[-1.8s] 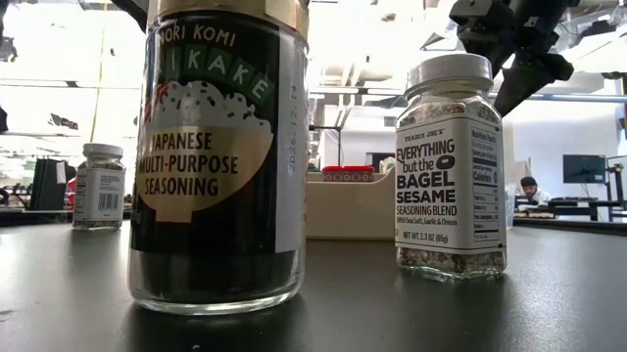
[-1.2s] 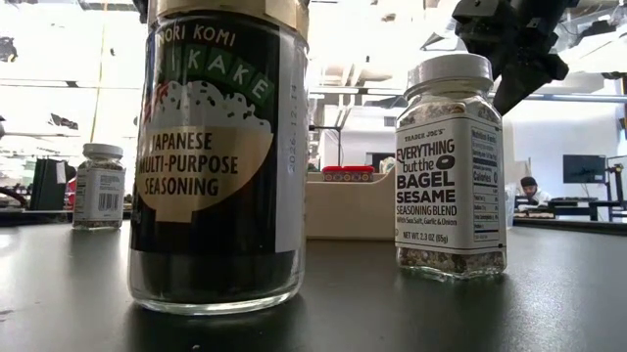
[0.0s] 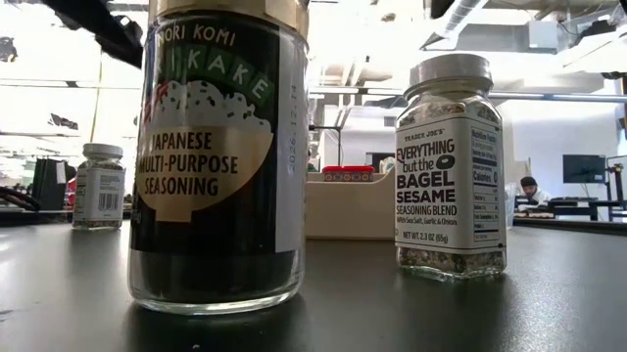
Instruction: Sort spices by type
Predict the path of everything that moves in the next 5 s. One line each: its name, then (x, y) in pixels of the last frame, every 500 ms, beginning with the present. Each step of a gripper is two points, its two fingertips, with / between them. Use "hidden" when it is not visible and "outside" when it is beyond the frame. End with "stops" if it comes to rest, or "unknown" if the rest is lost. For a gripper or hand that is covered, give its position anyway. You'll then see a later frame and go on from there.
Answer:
white-capped bagel seasoning jar: (451, 168) (451, 168) (450, 167) (450, 165) (445, 113) (441, 55) (454, 104) (468, 153) (464, 168) (470, 190) (468, 196)
robot's left gripper: (159, 73)/(135, 52) (131, 83)/(82, 49) (130, 82)/(81, 49) (130, 82)/(80, 49) (129, 83)/(81, 48) (130, 82)/(80, 50) (133, 79)/(78, 53) (132, 81)/(80, 52) (133, 80)/(79, 53) (137, 79)/(88, 55) (139, 77)/(92, 53)
robot's right gripper: outside/(442, 21) (414, 26)/(468, 62) (409, 116)/(459, 131) (417, 129)/(474, 141) (447, 117)/(486, 126) outside/(406, 7) (444, 79)/(452, 82) (468, 144)/(469, 143) (461, 164)/(458, 166) (471, 184)/(467, 186) (466, 187)/(463, 188)

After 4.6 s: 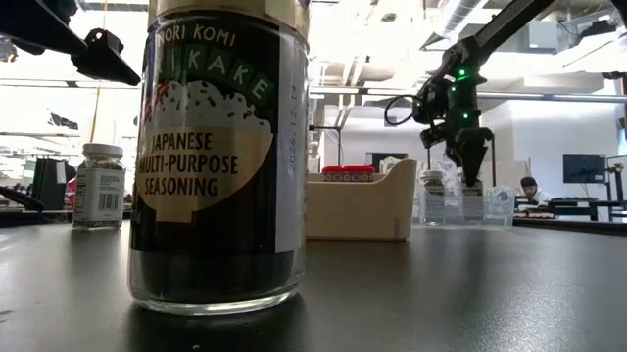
robot's right gripper: (471, 186)/(468, 188) (465, 188)/(463, 188) (462, 188)/(461, 189) (457, 188)/(457, 188) (461, 188)/(460, 189) (462, 189)/(461, 188) (454, 163)/(459, 164) (455, 139)/(473, 141) (449, 154)/(472, 157) (451, 152)/(478, 160) (470, 161)/(478, 163)

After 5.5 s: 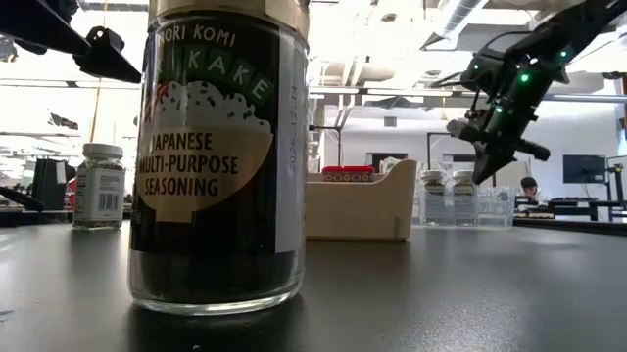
robot's left gripper: (140, 76)/(92, 54) (140, 76)/(92, 54) (140, 76)/(92, 54) (140, 76)/(93, 54) (140, 77)/(92, 56) (139, 78)/(93, 53) (138, 79)/(94, 52) (133, 87)/(103, 44) (151, 58)/(107, 0) (73, 53)/(109, 12) outside
robot's right gripper: (474, 184)/(474, 184) (475, 193)/(475, 193) (468, 200)/(468, 200) (474, 197)/(474, 197) (479, 192)/(479, 192) (490, 172)/(490, 172) (505, 124)/(505, 124) (573, 136)/(574, 136) outside outside outside

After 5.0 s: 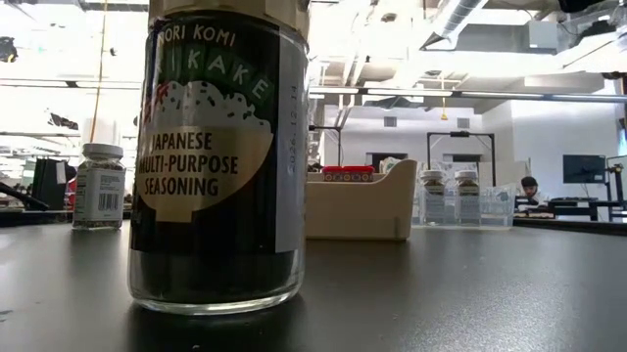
robot's left gripper: outside outside outside outside outside outside outside outside outside outside (172, 22)/outside

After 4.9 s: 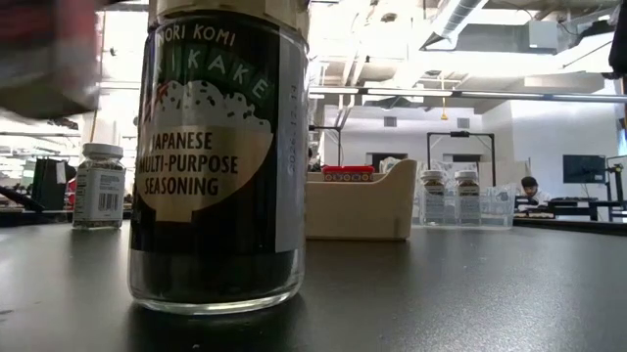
red-lidded spice container: (43, 29) hidden (293, 130) (295, 140) (296, 168) (296, 185) (297, 190) (299, 198) stops
robot's left gripper: (93, 44)/(44, 7) (268, 53)/(262, 35) (297, 120)/(290, 110) (299, 140)/(296, 133) (301, 165)/(298, 161) (299, 179)/(297, 178) (303, 179)/(303, 178) (304, 179)/(306, 177) (291, 146)/(290, 140) (320, 77)/(312, 55) (243, 44)/(222, 5)
robot's right gripper: outside (597, 73)/(598, 76) (536, 90)/(538, 92) (532, 91)/(534, 93) (526, 96)/(528, 98) (527, 97)/(529, 99) (526, 96)/(528, 98) (525, 95)/(527, 97) (519, 97)/(521, 99) (482, 109)/(484, 111) (468, 118)/(469, 119)

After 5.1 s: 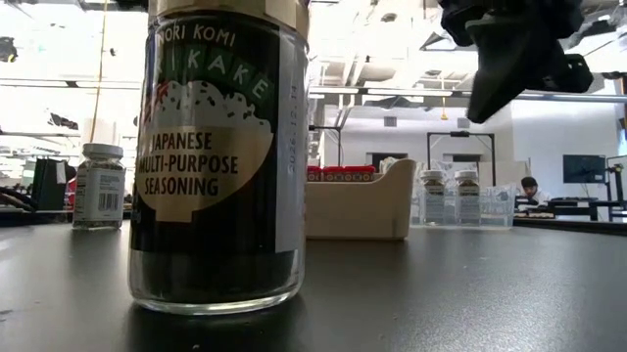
robot's left gripper: (210, 55)/(181, 15) (153, 52)/outside (144, 50)/outside (138, 46)/outside (134, 65)/(61, 29) (140, 58)/(75, 21) (140, 60)/(78, 20) (137, 64)/(82, 14) stops
robot's right gripper: (476, 121)/(477, 122) (605, 84)/(606, 85) outside outside outside outside outside outside outside outside outside

